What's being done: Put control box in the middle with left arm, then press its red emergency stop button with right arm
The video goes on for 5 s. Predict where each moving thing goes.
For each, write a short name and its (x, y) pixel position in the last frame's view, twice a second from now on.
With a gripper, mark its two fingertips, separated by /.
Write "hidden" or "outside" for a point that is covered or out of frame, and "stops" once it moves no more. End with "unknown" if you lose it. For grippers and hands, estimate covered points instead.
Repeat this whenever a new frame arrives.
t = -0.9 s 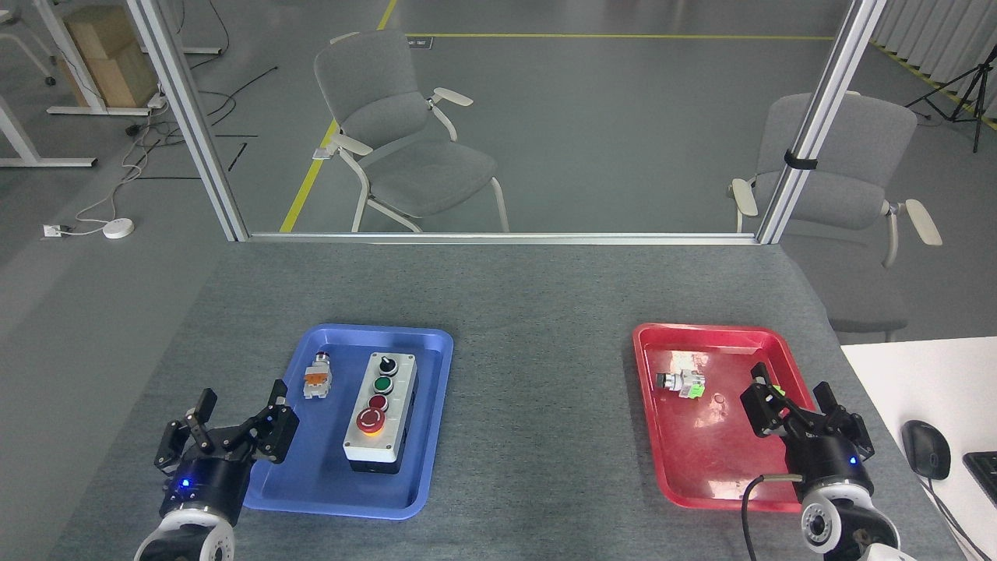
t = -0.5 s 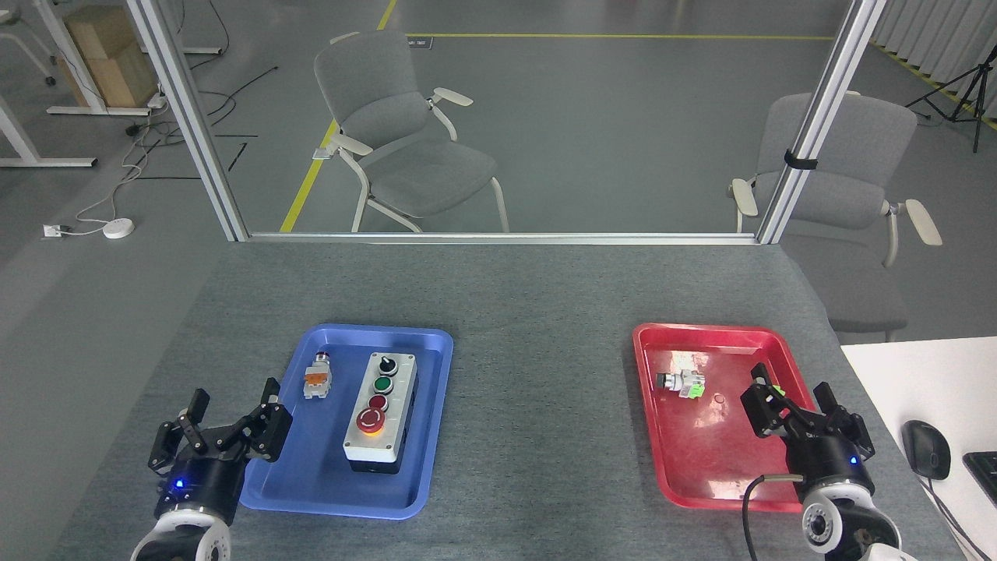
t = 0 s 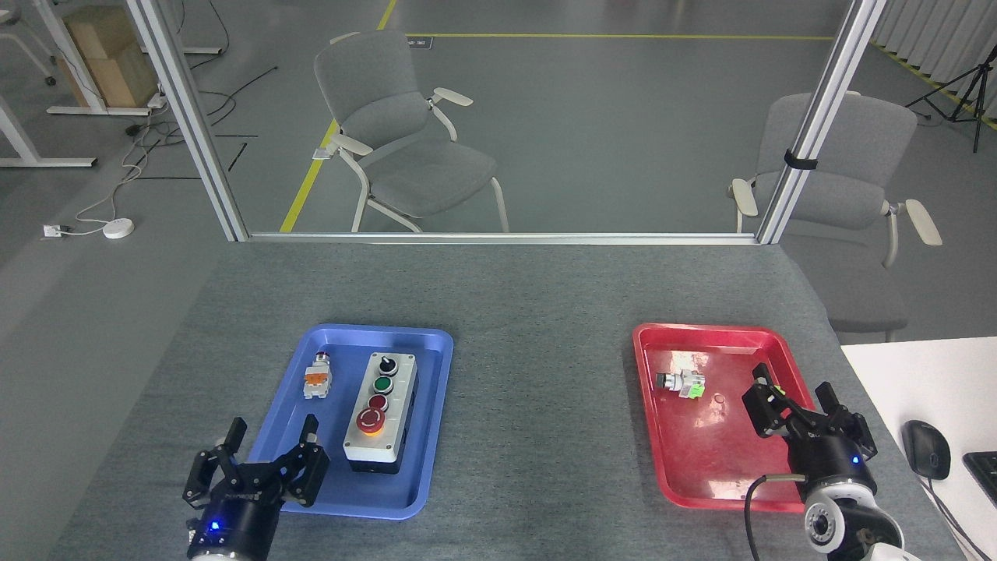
grey control box with buttons: (380, 410) (380, 410) (380, 410) (382, 407) (382, 378) (458, 378) (525, 418) (543, 436) stops
robot's left gripper: (240, 420)/(306, 415) (342, 458)/(405, 458) (335, 451)/(395, 449) (345, 427)/(403, 425) (377, 412)/(377, 412) (433, 373)/(433, 373) (534, 446)/(534, 446) (502, 441)/(557, 461) (479, 461)/(535, 480) (356, 443)/(417, 455) (227, 360)/(294, 353)
robot's right gripper: (819, 380)/(761, 365) (820, 380)/(761, 365) (819, 381)/(760, 365) (817, 381)/(758, 365) (818, 380)/(759, 364) (819, 380)/(760, 364) (823, 379)/(764, 364) (822, 382)/(765, 367) (799, 359)/(786, 356) (627, 293)/(627, 293) (516, 378)/(516, 378)

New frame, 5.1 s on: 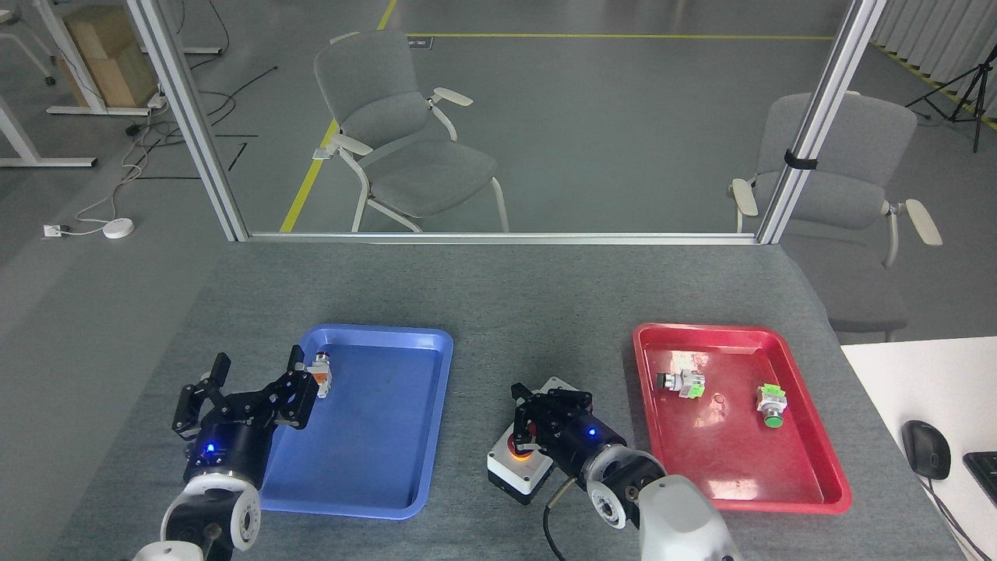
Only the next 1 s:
robot's left gripper: (223, 357)/(291, 347) (231, 344)/(297, 335) (244, 343)/(309, 338)
robot's right gripper: (513, 390)/(513, 390) (514, 419)/(514, 419) (589, 357)/(538, 367)

